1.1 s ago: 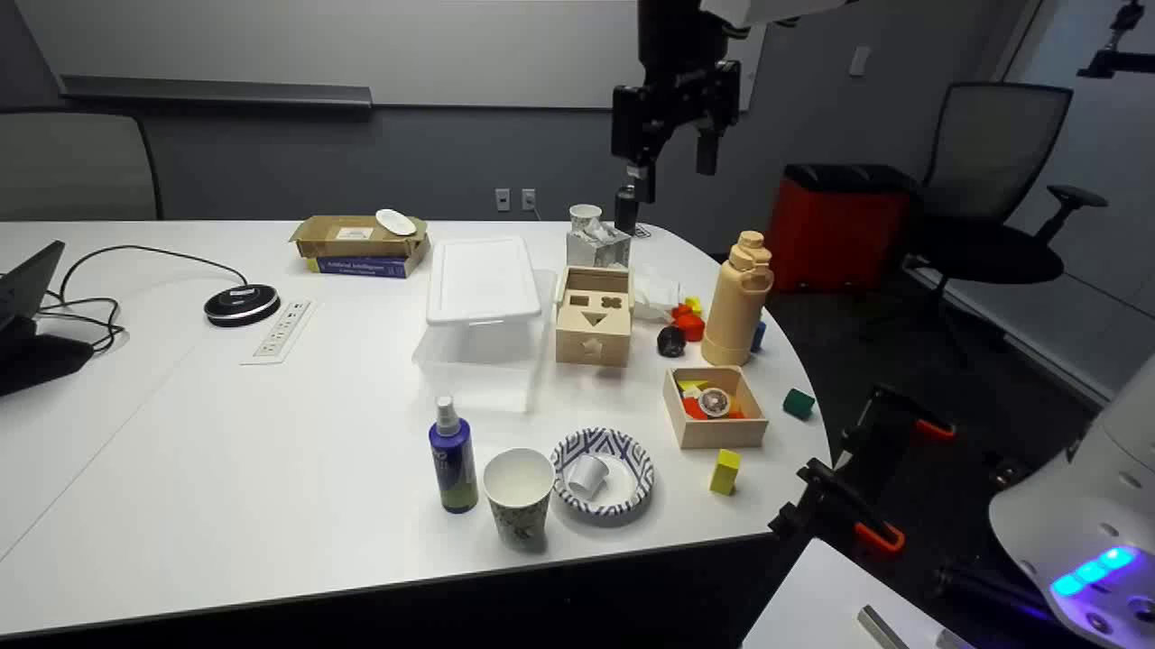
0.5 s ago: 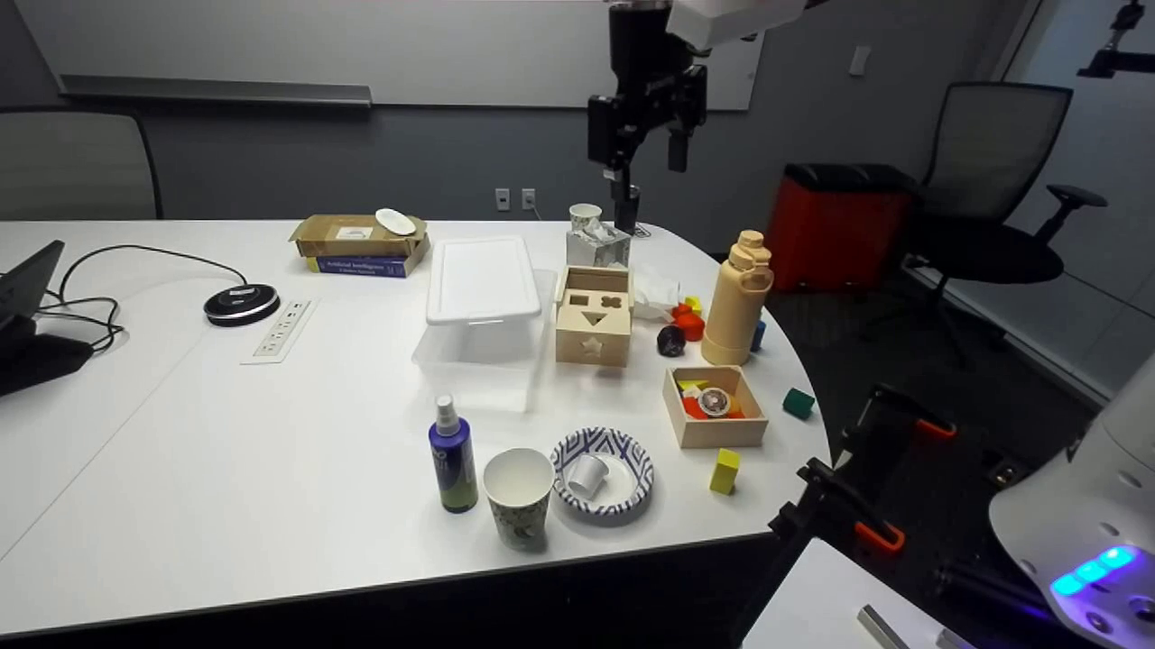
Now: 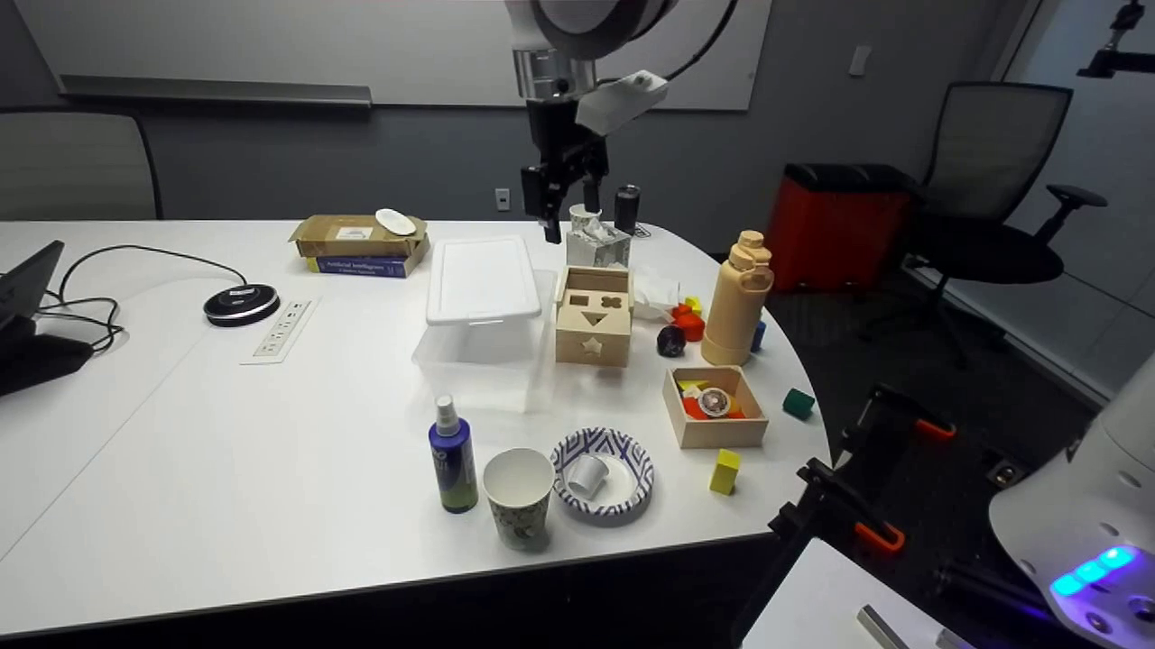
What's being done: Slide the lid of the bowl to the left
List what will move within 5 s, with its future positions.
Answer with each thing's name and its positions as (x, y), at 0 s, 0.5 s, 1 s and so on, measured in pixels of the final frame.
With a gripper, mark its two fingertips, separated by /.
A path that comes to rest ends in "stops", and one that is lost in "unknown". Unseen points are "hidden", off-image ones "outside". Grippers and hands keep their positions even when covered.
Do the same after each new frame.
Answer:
white plastic lid: (482, 278) (482, 278) (482, 278) (482, 278) (480, 281) (477, 284) (482, 290) (479, 299) (478, 305) stops
gripper: (589, 213)/(554, 241) (549, 245)/(528, 272) (527, 266)/(513, 292) (512, 291)/(500, 317) (506, 309)/(494, 337) (505, 315)/(494, 342) (515, 323)/(504, 350) (516, 337)/(505, 363) (513, 345)/(502, 371) (512, 352)/(501, 378) (508, 359)/(497, 384)

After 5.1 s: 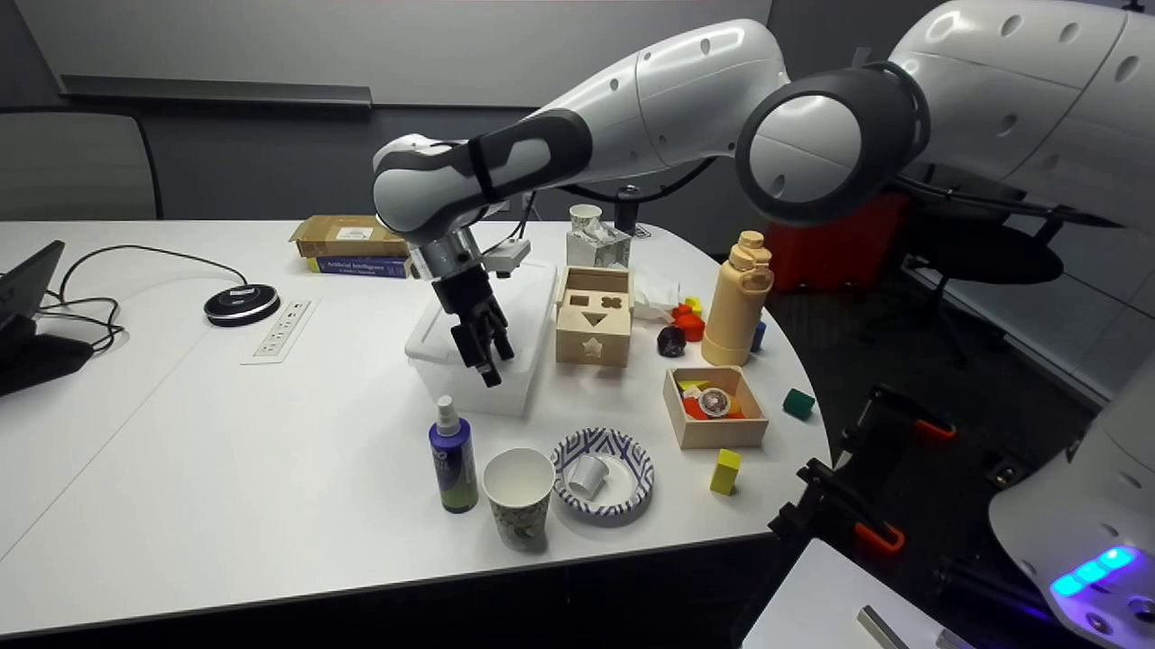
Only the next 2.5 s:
gripper: (507, 360)/(496, 384) (499, 357)/(487, 380) (497, 356)/(484, 379) (497, 358)/(484, 381) (494, 362)/(481, 384) (468, 336)/(453, 362)

